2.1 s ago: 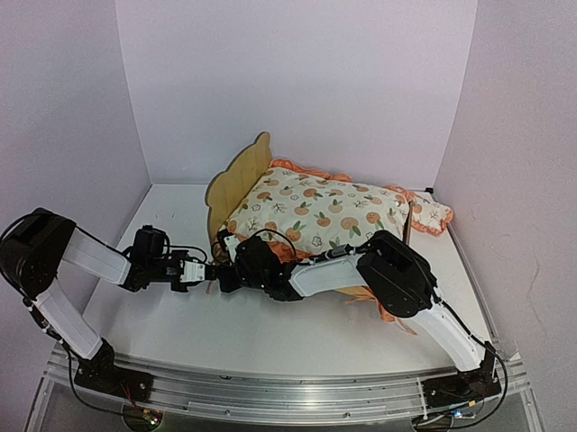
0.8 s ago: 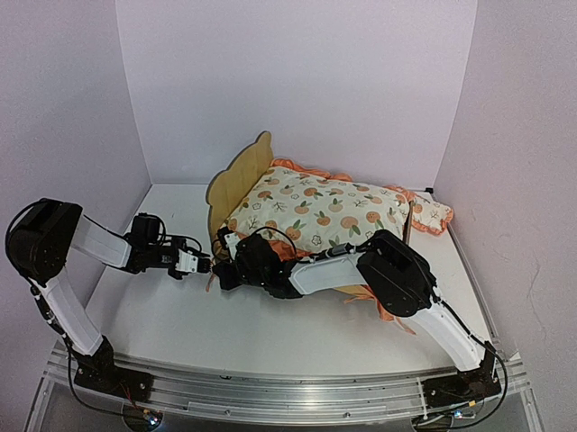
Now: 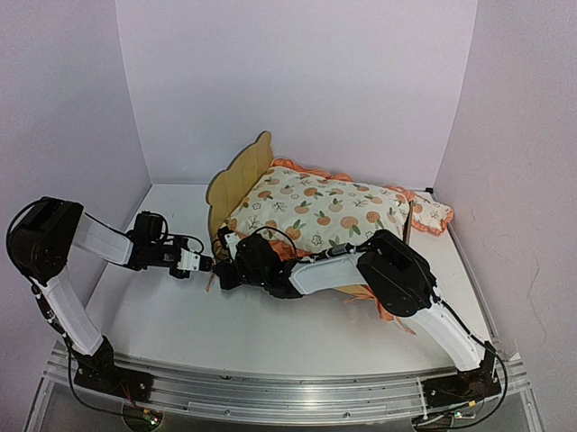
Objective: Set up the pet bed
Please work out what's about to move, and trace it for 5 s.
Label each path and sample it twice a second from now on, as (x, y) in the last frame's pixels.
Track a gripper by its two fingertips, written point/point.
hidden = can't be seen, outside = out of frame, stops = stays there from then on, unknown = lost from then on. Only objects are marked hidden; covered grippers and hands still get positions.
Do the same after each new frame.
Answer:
robot's left gripper: (209, 259)/(209, 259) (208, 255)/(207, 262) (210, 254)/(209, 261) (211, 262)/(211, 262) (211, 260)/(211, 260) (211, 260)/(211, 260) (207, 237)/(207, 237) (188, 225)/(188, 225) (186, 229)/(189, 246) (178, 233)/(188, 254) (173, 207)/(187, 223)
robot's right gripper: (216, 268)/(217, 268) (217, 267)/(217, 267) (217, 267)/(217, 267) (217, 267)/(217, 267) (222, 280)/(232, 278) (209, 273)/(218, 275) (233, 289)/(234, 289) (263, 287)/(263, 287) (259, 286)/(268, 282) (406, 171)/(428, 183) (434, 201)/(450, 214)

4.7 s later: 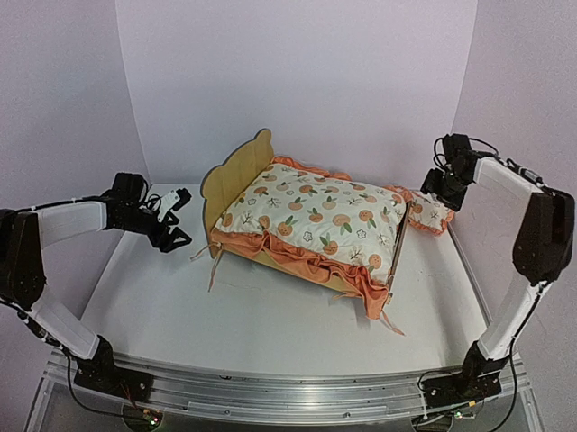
small orange-print pillow: (426, 213) (423, 212) (430, 200) (349, 116) (316, 156) (283, 196) (273, 177) (269, 169) (274, 177) (271, 182) (266, 185)
robot's left gripper: (178, 223)/(190, 241) (172, 212)/(186, 227) (169, 212)/(184, 227) (165, 151)/(184, 166) (242, 140)/(257, 161) (274, 185)/(275, 186) (266, 167)/(266, 167) (266, 163)/(266, 163) (242, 132)/(260, 145) (216, 121)/(238, 141) (215, 126)/(237, 147)
robot's right gripper: (424, 192)/(445, 204) (430, 205)/(444, 218) (448, 193)/(448, 193) (391, 85)/(392, 85) (286, 148)/(287, 147) (284, 159)/(285, 158) (311, 158)/(333, 168) (284, 157)/(294, 171) (292, 173)/(293, 174) (283, 167)/(283, 168) (277, 177)/(282, 188)

